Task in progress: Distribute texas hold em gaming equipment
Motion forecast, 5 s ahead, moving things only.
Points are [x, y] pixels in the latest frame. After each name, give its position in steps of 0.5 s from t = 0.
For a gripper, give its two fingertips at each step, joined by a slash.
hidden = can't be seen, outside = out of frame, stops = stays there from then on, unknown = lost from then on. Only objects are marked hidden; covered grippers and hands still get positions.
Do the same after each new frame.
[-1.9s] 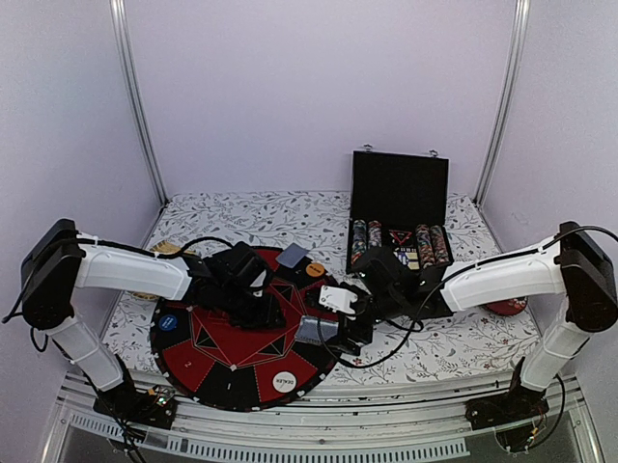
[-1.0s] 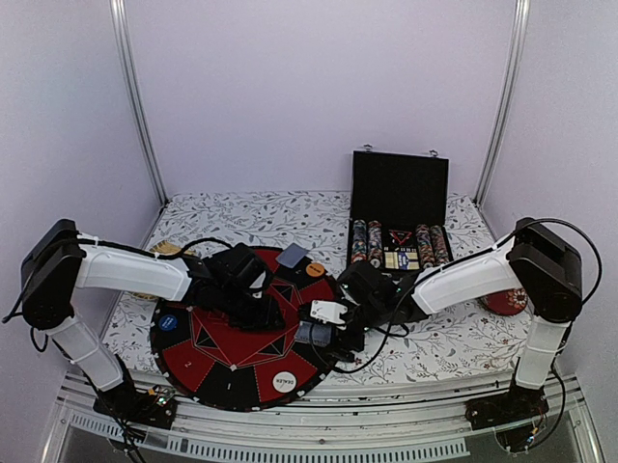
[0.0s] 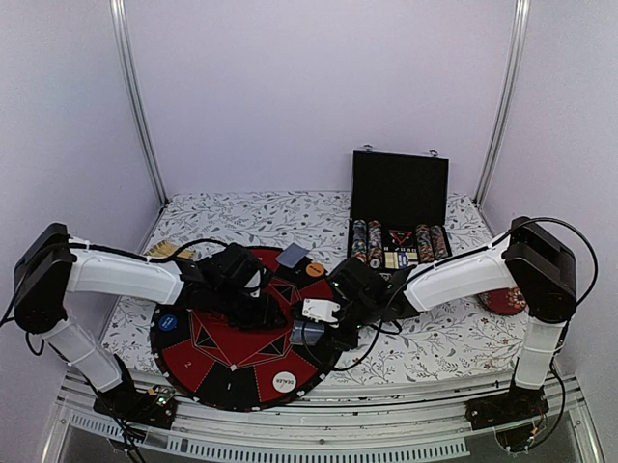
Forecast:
deck of blue-backed cards: [308, 333] [307, 329] [306, 327] [306, 326] [306, 324] [306, 320] [306, 318] [306, 318] [307, 316] [312, 310] [318, 299]
blue-backed playing card: [308, 331] [306, 328] [304, 326] [304, 325] [304, 323] [304, 319] [303, 317] [302, 316] [301, 314] [288, 304] [235, 324]
left gripper: [286, 324]/[289, 320] [291, 317]/[292, 304] [299, 315]/[299, 300] [304, 316]/[304, 305] [305, 316]/[305, 306] [304, 313]/[304, 303] [301, 309]/[301, 302] [294, 305]/[294, 301] [287, 304]/[287, 302] [270, 301]/[270, 298] [219, 324]/[219, 321]
right gripper: [309, 328]/[311, 340] [309, 325]/[311, 335] [308, 323]/[310, 333] [309, 321]/[311, 332] [309, 319]/[311, 330] [308, 316]/[310, 327] [308, 314]/[310, 325] [309, 314]/[310, 325] [310, 313]/[312, 323] [315, 306]/[317, 316] [320, 296]/[321, 307]

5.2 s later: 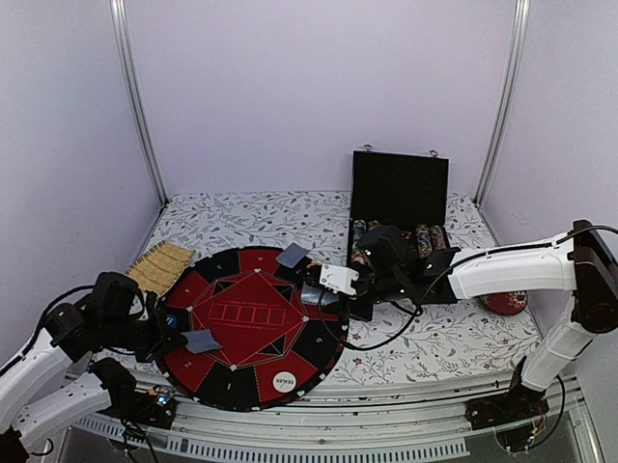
blue-backed playing card: [201, 340] [193, 350] [180, 347] [169, 344] stops
blue-backed playing card: [320, 293] [320, 298] [320, 296] [320, 293] [320, 293] [320, 293] [317, 295] [310, 298] [306, 298] [302, 297] [300, 294]
left gripper: [187, 341]/[187, 339] [179, 349]/[180, 346] [167, 343]/[169, 341] [158, 338]/[160, 336] [157, 338]/[161, 336] [155, 327]/[164, 322] [197, 309]/[206, 301] [304, 293]/[304, 283] [303, 289]/[303, 285] [296, 287]/[296, 285] [289, 287]/[289, 284]

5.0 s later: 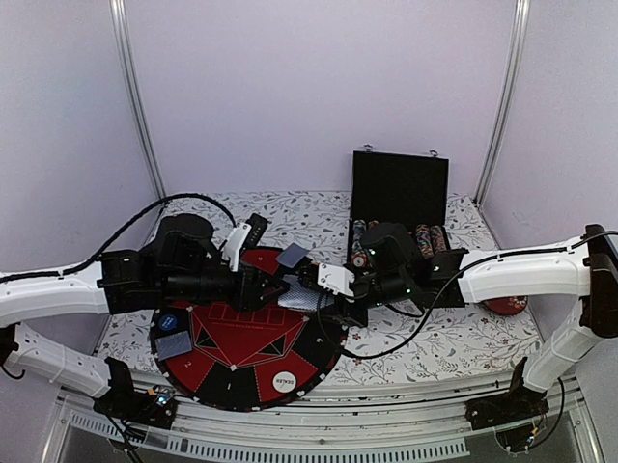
deck of blue-backed cards: [313, 300] [316, 292] [324, 284] [339, 274] [352, 279] [357, 282] [362, 282] [365, 281] [342, 285] [301, 293] [261, 301]
blue-backed playing card: [300, 295] [286, 269] [276, 248] [272, 237] [292, 251] [294, 254] stops
blue-backed playing card: hidden hidden [324, 282] [339, 273] [352, 278] [357, 281] [362, 281] [365, 280] [341, 284] [300, 292] [259, 300]
left gripper: [290, 287]/[290, 285] [274, 270]/[274, 267] [264, 255]/[264, 252] [266, 244]/[266, 241] [287, 257]/[287, 254] [291, 262]/[291, 259] [292, 268]/[295, 257] [290, 274]/[298, 253] [286, 258]/[291, 245] [271, 267]/[274, 261] [251, 300]/[251, 293]
right gripper: [317, 295]/[318, 307] [320, 288]/[320, 300] [327, 280]/[326, 291] [341, 271]/[340, 282] [355, 276]/[353, 287] [360, 279]/[358, 290] [365, 279]/[363, 290] [368, 278]/[366, 288] [345, 282]/[343, 293] [304, 289]/[304, 301] [265, 297]/[266, 308]

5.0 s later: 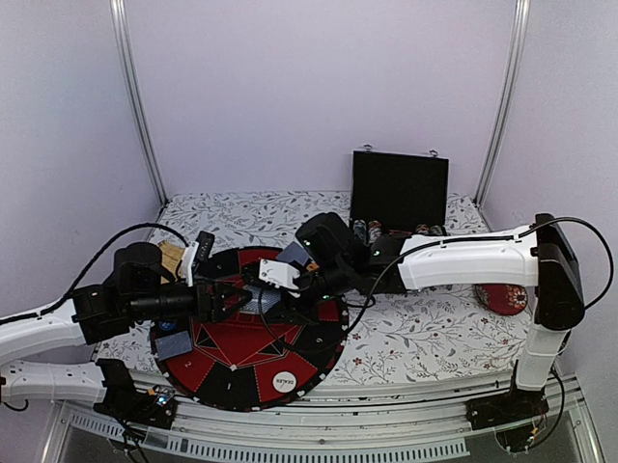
deck of blue-backed cards: [261, 301] [260, 302] [260, 303] [259, 304] [264, 303] [278, 300] [295, 303] stops
blue-backed playing card: [259, 300] [258, 301] [257, 302] [254, 302] [249, 295] [231, 286] [188, 325] [176, 337] [175, 341] stops
left gripper: [250, 300]/[251, 293] [256, 299]/[256, 293] [251, 298]/[251, 294] [246, 291]/[246, 287] [240, 286]/[240, 282] [219, 283]/[219, 280] [180, 320]/[181, 317] [167, 332]/[169, 329] [167, 336]/[171, 333] [157, 334]/[172, 325] [174, 307]/[185, 295]
right gripper: [265, 297]/[267, 308] [264, 298]/[266, 309] [264, 299]/[266, 310] [263, 299]/[265, 311] [267, 299]/[269, 310] [281, 297]/[282, 307] [298, 299]/[299, 310] [300, 302]/[301, 312] [300, 300]/[301, 310] stops

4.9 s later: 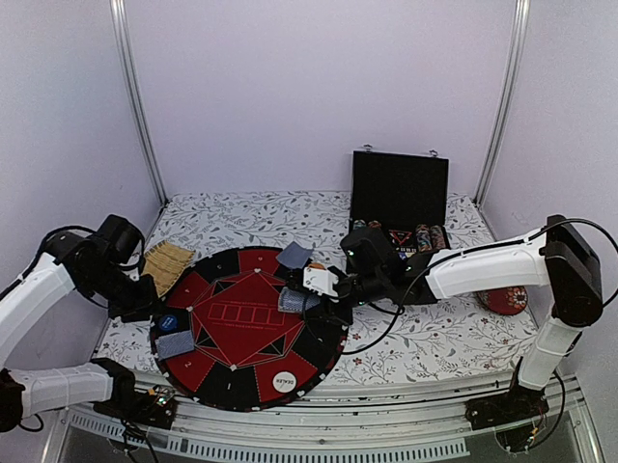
left gripper: [151, 319]/[166, 308] [242, 274]/[240, 264] [283, 287]/[283, 278] [292, 296]/[296, 284] [292, 296]/[296, 286] [291, 294]/[293, 288] [290, 293]/[292, 286] [289, 293]/[292, 284] [289, 294]/[291, 287] [289, 296]/[291, 289] [289, 291]/[290, 285]

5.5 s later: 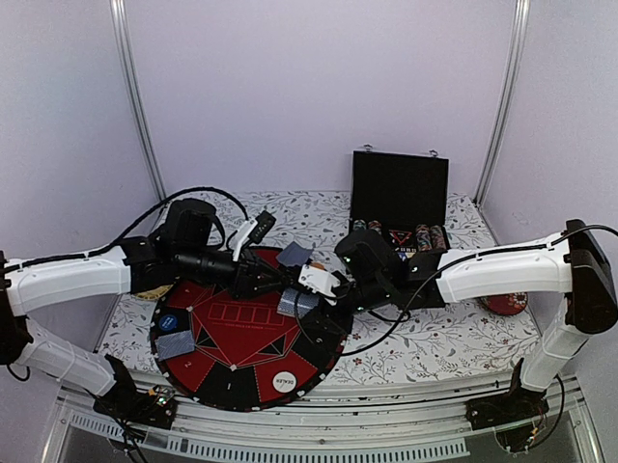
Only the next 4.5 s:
left gripper: [289, 285]/[290, 279] [287, 290]/[287, 285] [281, 298]/[281, 293] [284, 297]/[285, 290] [288, 298]/[288, 293] [286, 300]/[286, 291] [293, 310]/[294, 286] [292, 300]/[295, 292] [283, 295]/[286, 286] [297, 304]/[301, 290]

